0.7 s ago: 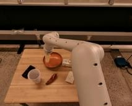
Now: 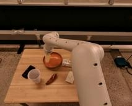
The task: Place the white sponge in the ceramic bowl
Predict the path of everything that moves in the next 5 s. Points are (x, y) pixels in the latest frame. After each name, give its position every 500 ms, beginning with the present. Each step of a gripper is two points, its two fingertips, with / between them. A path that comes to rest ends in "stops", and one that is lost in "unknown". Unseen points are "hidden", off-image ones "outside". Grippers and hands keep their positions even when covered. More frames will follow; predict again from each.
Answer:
robot's right gripper: (46, 62)/(43, 52) (46, 62)/(43, 52) (46, 62)/(43, 52) (46, 62)/(43, 52) (47, 63)/(43, 52) (55, 69)/(49, 58) (67, 78)/(60, 67) (70, 85)/(65, 73) (70, 83)/(66, 73) (69, 80)/(68, 77) (68, 76)/(67, 75)

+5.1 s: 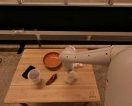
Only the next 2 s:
white sponge: (71, 77) (66, 66) (60, 57) (56, 54) (53, 57)
robot's right gripper: (67, 74)/(67, 73) (61, 66)/(61, 65) (57, 56)/(56, 54) (56, 56)/(51, 49) (53, 57)/(46, 48)

